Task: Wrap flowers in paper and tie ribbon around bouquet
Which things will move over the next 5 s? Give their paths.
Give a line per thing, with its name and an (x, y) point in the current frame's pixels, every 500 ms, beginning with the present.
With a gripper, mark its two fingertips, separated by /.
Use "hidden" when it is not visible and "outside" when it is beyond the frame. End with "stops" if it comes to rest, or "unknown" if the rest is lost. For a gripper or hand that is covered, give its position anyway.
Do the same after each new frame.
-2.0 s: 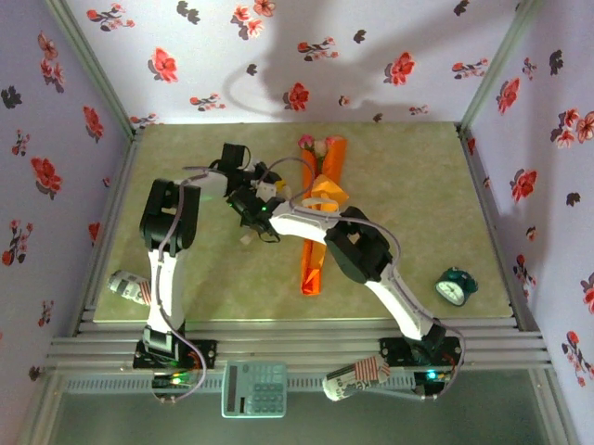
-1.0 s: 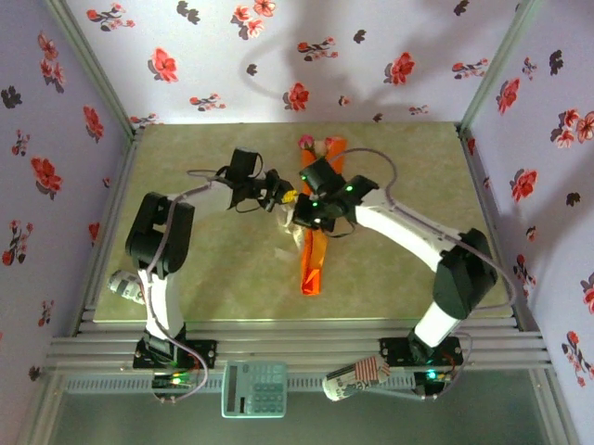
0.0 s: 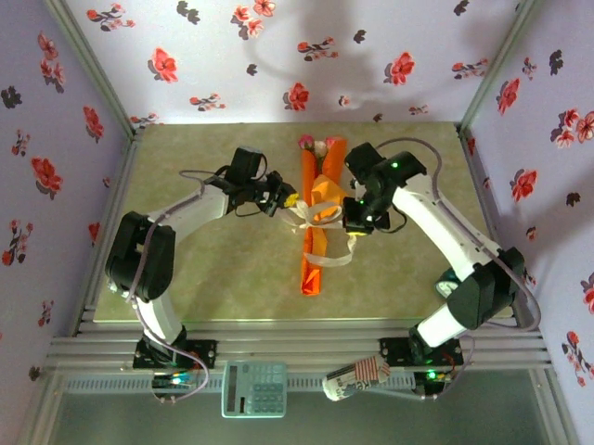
robot's left gripper: (297, 197)/(297, 197) (294, 206)/(294, 206) (288, 210)/(288, 210) (285, 213)/(285, 213) (286, 212)/(286, 212) (285, 217)/(285, 217) stops
robot's right gripper: (352, 232)/(352, 232) (350, 246)/(351, 246) (357, 237)/(358, 237) (378, 225)/(379, 225) (355, 228)/(355, 228) (350, 247)/(360, 251) (343, 232)/(350, 244) (350, 242)/(361, 245) (348, 254)/(361, 254) (347, 248)/(348, 248) (326, 217)/(326, 217)

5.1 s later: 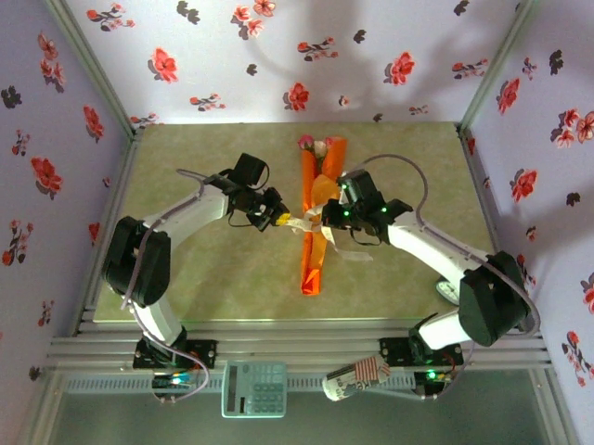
robot's left gripper: (288, 218)/(288, 218) (288, 218)/(288, 218) (289, 218)/(289, 218) (289, 219)/(289, 219) (285, 228)/(285, 228) (274, 246)/(284, 236) (287, 201)/(298, 196) (298, 203)/(309, 202) (302, 209)/(313, 209) (308, 213)/(308, 213) (314, 212)/(314, 212)
robot's right gripper: (325, 215)/(325, 215) (319, 203)/(320, 203) (325, 219)/(325, 219) (327, 231)/(328, 231) (332, 232)/(332, 232) (328, 225)/(329, 226) stops

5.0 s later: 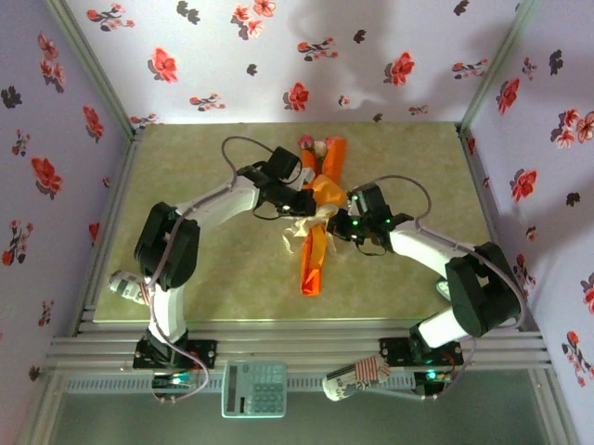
robot's left gripper: (315, 213)/(315, 213) (316, 225)/(316, 225) (315, 230)/(315, 230) (314, 230)/(314, 230) (313, 233)/(313, 233) (312, 233)/(313, 232) (308, 226)/(314, 224) (270, 238)/(278, 227) (278, 255)/(282, 241) (281, 260)/(283, 246) (283, 254)/(285, 239)
robot's right gripper: (328, 228)/(328, 228) (330, 223)/(337, 227) (329, 201)/(333, 203) (321, 217)/(328, 218) (317, 218)/(327, 218) (316, 218)/(325, 217) (316, 222)/(325, 220) (312, 222)/(322, 218) (313, 221)/(317, 218) (323, 214)/(324, 213) (337, 209)/(338, 209)

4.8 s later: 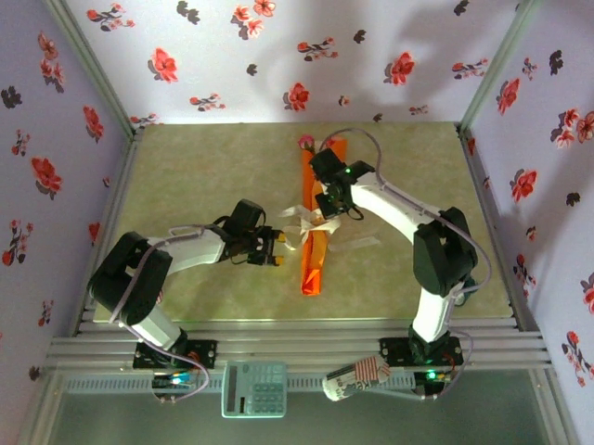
robot's left gripper: (282, 257)/(284, 242) (287, 244)/(289, 231) (299, 251)/(301, 238) (300, 243)/(300, 241) (287, 239)/(287, 239) (278, 242)/(278, 242) (269, 241)/(269, 241) (264, 241)/(264, 241) (260, 232)/(260, 232) (252, 233)/(252, 233) (247, 233)/(247, 233)
robot's right gripper: (335, 207)/(335, 207) (339, 212)/(339, 212) (339, 212)/(339, 212) (338, 213)/(339, 213) (344, 209)/(345, 209) (359, 214)/(360, 214) (372, 218)/(372, 219) (379, 221)/(379, 221) (383, 219)/(384, 219) (389, 217)/(390, 217) (395, 219)/(396, 219)

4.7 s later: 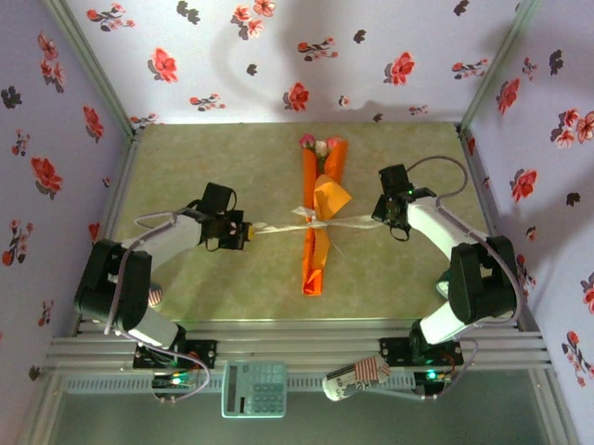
robot's left gripper: (251, 233)/(251, 233) (246, 233)/(246, 233) (241, 235)/(241, 235) (239, 235)/(239, 235) (237, 234)/(237, 234) (234, 234)/(234, 234) (231, 236)/(231, 236) (231, 239)/(231, 239) stops
robot's right gripper: (390, 217)/(391, 217) (396, 218)/(397, 219) (399, 218)/(399, 219) (402, 219)/(402, 219) stops

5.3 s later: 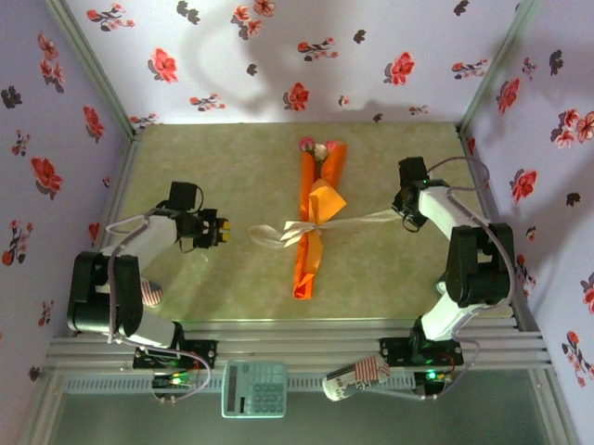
cream ribbon: (310, 228) (305, 230) (300, 232) (298, 233) (297, 233) (297, 233) (295, 235) stops
robot's left gripper: (227, 234)/(228, 229) (276, 225)/(278, 219) (298, 235)/(300, 230) (302, 229)/(305, 224) (307, 230)/(310, 225) (310, 230)/(311, 227) (310, 230)/(311, 228) (309, 230)/(311, 228) (309, 229)/(311, 227) (306, 228)/(313, 218) (274, 250)/(281, 236)
robot's right gripper: (403, 209)/(414, 217) (340, 218)/(354, 225) (316, 232)/(324, 237) (317, 228)/(322, 232) (317, 228)/(322, 232) (319, 228)/(319, 228) (314, 235)/(315, 235) (303, 257)/(303, 257) (291, 269)/(292, 270) (314, 230)/(326, 237) (339, 230)/(342, 243)

